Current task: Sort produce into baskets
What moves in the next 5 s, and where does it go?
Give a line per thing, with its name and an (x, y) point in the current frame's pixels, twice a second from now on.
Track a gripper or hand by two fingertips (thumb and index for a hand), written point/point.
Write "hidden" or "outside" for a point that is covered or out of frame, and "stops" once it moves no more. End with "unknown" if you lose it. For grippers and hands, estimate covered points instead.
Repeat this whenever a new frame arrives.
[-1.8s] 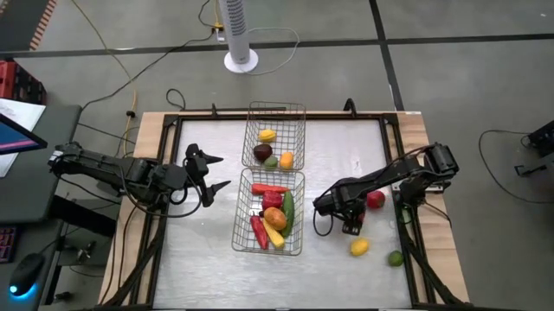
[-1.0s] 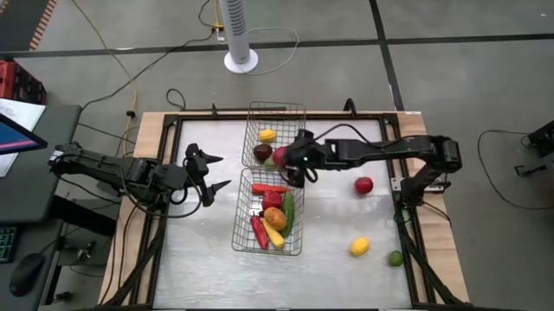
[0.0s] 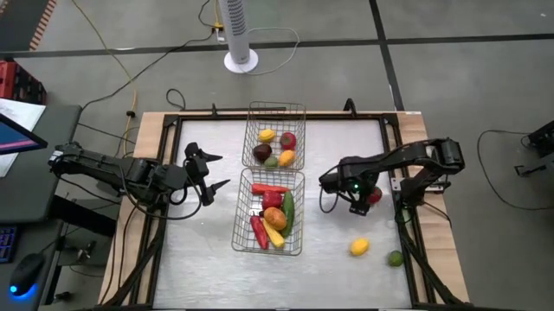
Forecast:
red pomegranate: (373, 195) (349, 173) (326, 151) (291, 141) (282, 148) (278, 151) stops
yellow lemon: (359, 247) (359, 247) (359, 247) (359, 247) (359, 247) (359, 247) (359, 247) (360, 245) (333, 171) (304, 147) (285, 154)
robot's right gripper: (369, 204)/(375, 184) (369, 199)/(374, 181) (349, 167)/(354, 149) (286, 150)/(291, 129) (325, 196)/(330, 176) (347, 247)/(351, 226) (361, 258)/(357, 235) (366, 247)/(363, 233) (346, 163)/(348, 150) (303, 145)/(306, 131) (307, 163)/(311, 142)

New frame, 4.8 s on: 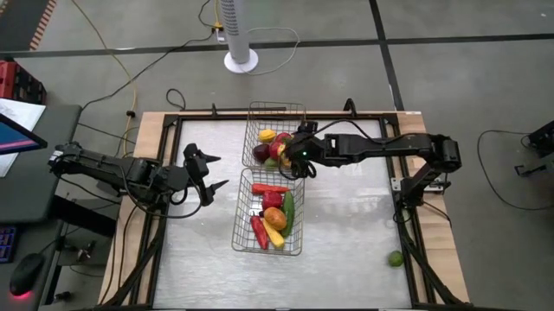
yellow lemon: (286, 152) (285, 158) (284, 164) (284, 166) stops
green lime: (395, 258) (395, 258) (395, 258) (395, 258) (396, 256) (375, 234) (339, 200) (303, 166) (290, 154) stops
robot's left gripper: (221, 159)/(229, 179) (221, 159)/(228, 180) (221, 160)/(228, 180) (221, 162)/(229, 181) (221, 164)/(228, 183) (220, 164)/(228, 184) (225, 162)/(231, 182) (229, 164)/(234, 186) (224, 154)/(229, 177) (199, 144)/(206, 166) (201, 155)/(205, 174)
robot's right gripper: (288, 154)/(292, 133) (347, 207)/(352, 187) (382, 255)/(389, 235) (395, 265)/(404, 244) (396, 268)/(404, 248) (397, 262)/(402, 248) (382, 236)/(386, 221) (306, 171)/(312, 156) (285, 149)/(293, 132) (311, 157)/(320, 139) (333, 164)/(341, 148)

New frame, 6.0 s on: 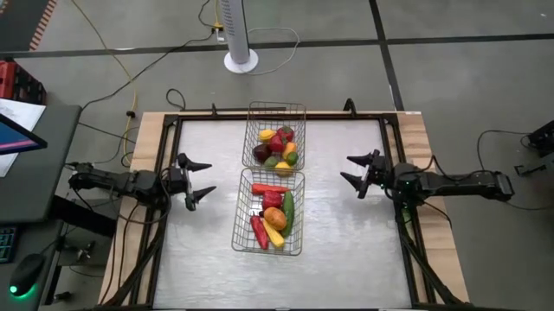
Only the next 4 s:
human hand: outside outside outside outside outside outside outside (1, 285)/(15, 273) (3, 273)/(28, 257)

